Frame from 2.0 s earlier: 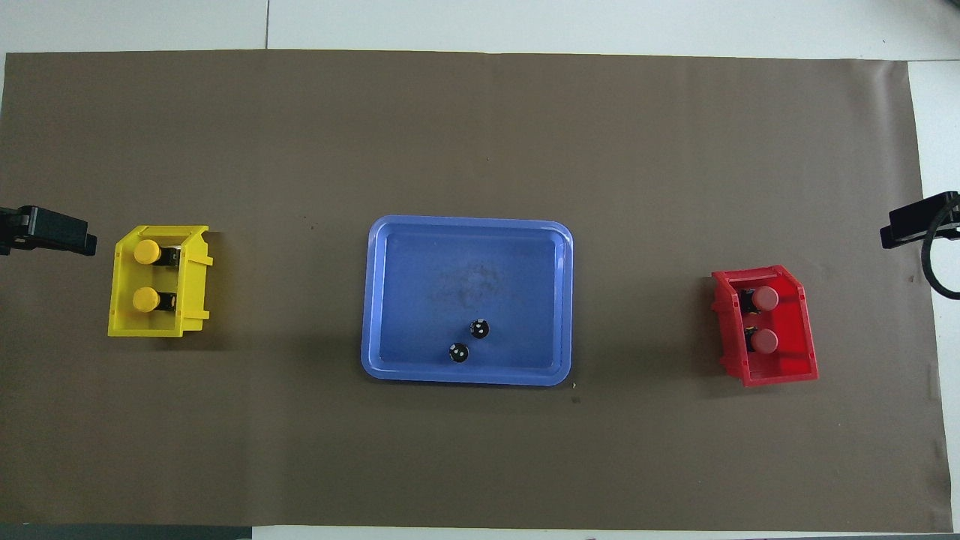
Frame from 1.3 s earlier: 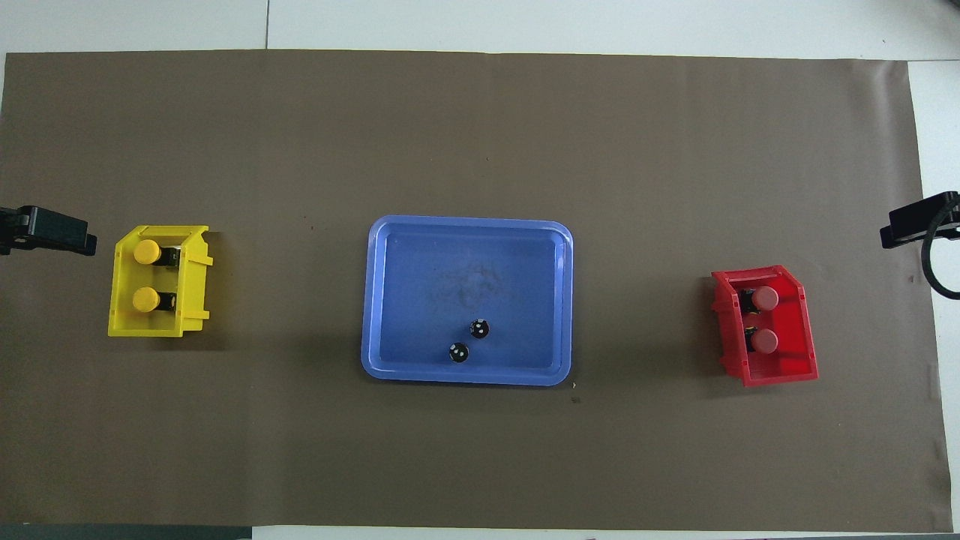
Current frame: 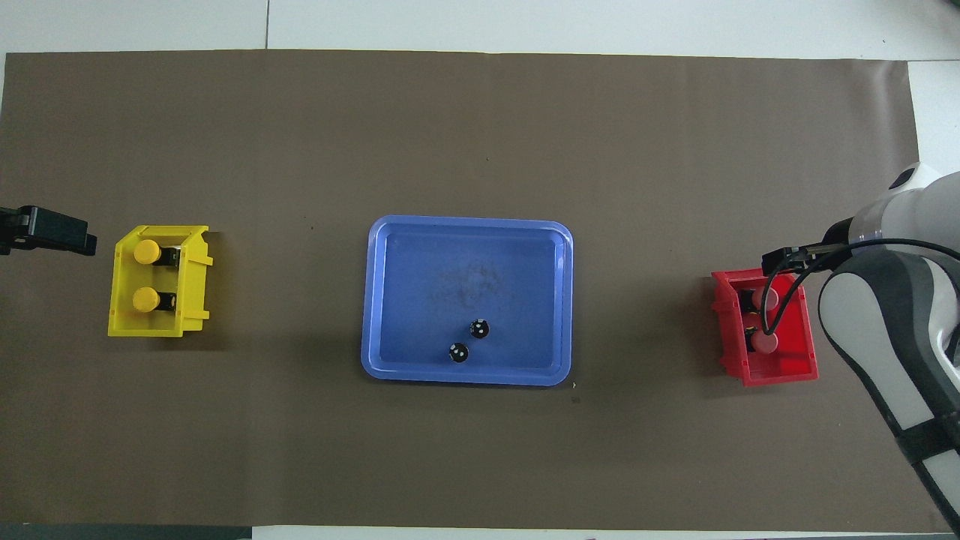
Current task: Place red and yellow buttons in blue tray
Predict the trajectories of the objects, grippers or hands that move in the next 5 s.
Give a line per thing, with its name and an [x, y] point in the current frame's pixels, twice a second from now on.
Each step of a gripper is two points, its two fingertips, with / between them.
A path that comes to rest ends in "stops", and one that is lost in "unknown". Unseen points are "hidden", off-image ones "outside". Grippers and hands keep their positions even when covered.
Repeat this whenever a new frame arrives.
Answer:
red push button: [761, 299] [761, 299] [761, 299] [761, 299] [761, 299] [752, 266] [598, 239] hidden hidden hidden hidden
robot's left gripper: [85, 244]/[4, 245] [85, 244]/[4, 245] [85, 244]/[4, 245] [85, 244]/[4, 245] [85, 244]/[4, 245] [85, 244]/[4, 245] [85, 244]/[4, 245] [85, 244]/[4, 245] [89, 239]/[12, 240] [140, 247]/[83, 245] [154, 274]/[107, 274]
robot's right gripper: [813, 264]/[766, 268] [790, 279]/[749, 283] [782, 287]/[743, 291] [778, 294]/[742, 298] [774, 294]/[750, 296] [789, 247]/[761, 252] [614, 231]/[584, 230] [498, 245]/[472, 244] [489, 258]/[465, 257] [493, 269]/[467, 268] [516, 254]/[466, 251]

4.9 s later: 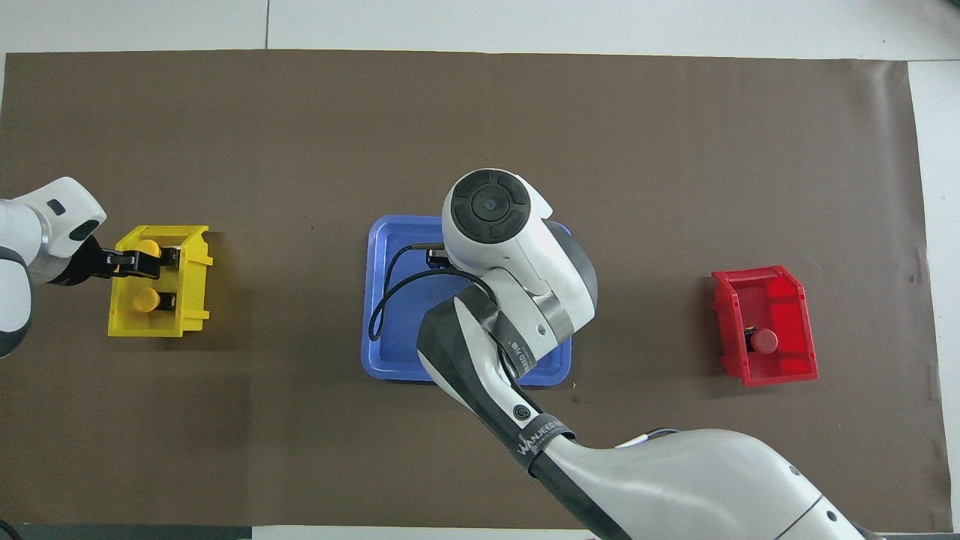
yellow push button: [153, 300] [153, 300] [153, 300] [153, 300] [139, 293] [228, 274] [375, 262] [425, 267] [437, 271] stops
robot's left gripper: [152, 269]/[104, 269] [157, 285]/[112, 285] [159, 296]/[118, 296] [162, 300]/[126, 300] [149, 294]/[123, 294] [204, 258]/[174, 261] [400, 258]/[375, 263] [434, 264]/[411, 270] [446, 267]/[422, 273] [448, 262]/[410, 271] [378, 231]/[321, 249]
robot's right gripper: [498, 268]/[455, 267] [655, 230]/[599, 230] [827, 304]/[775, 312] [813, 332]/[770, 339] [804, 328]/[761, 335] [785, 329]/[745, 338] [787, 330]/[748, 338] [787, 336]/[750, 343] [782, 336]/[749, 342] stops

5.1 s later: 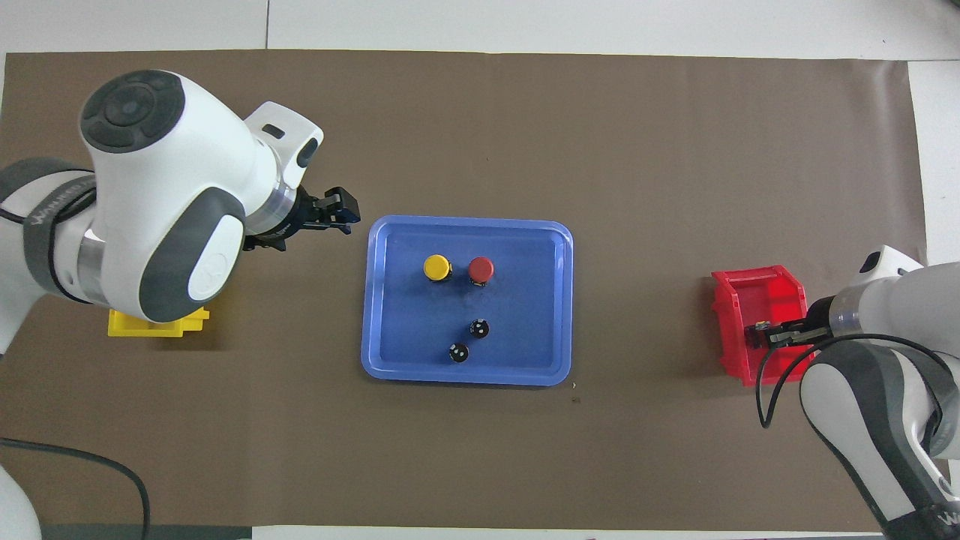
red push button: [770, 336] [686, 268] [540, 245] [530, 261] [533, 265] stops
yellow push button: hidden [154, 253] [154, 253] [154, 253] [154, 253] [154, 253] [154, 253] [154, 253] [159, 247] [228, 228] [355, 259]
robot's left gripper: [342, 225]/[284, 241] [182, 211]/[121, 214] [161, 224]/[115, 224] [158, 233]/[113, 233] [149, 242]/[105, 241] [155, 241]/[111, 240] [161, 251]/[119, 250] [163, 256]/[132, 255] [155, 248]/[130, 248] [226, 222]/[198, 225] [374, 259]/[349, 264]
robot's right gripper: [786, 331]/[762, 336] [731, 265]/[701, 270] [556, 239]/[530, 239] [547, 260]/[522, 260] [557, 262]/[522, 262] [600, 227]/[541, 226] [778, 199]/[698, 185] outside/[872, 212] outside/[907, 236] outside/[902, 243] outside/[911, 244]

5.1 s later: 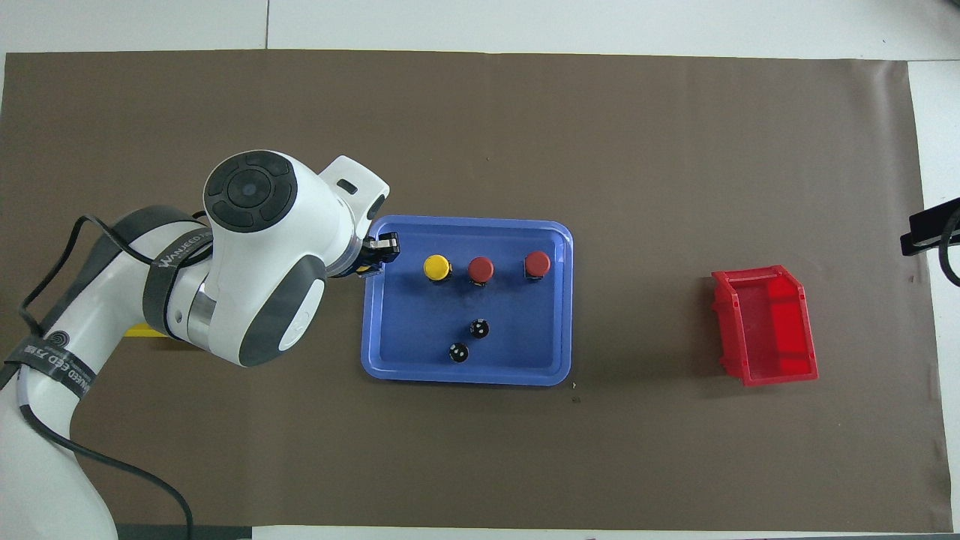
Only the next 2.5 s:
yellow push button: [369, 262] [386, 265] stops
robot's left gripper: [374, 259]/[349, 264] [390, 262]/[366, 266] [397, 266]/[373, 270] [403, 267]/[369, 272] [410, 264]/[355, 272] [321, 227]/[254, 229]

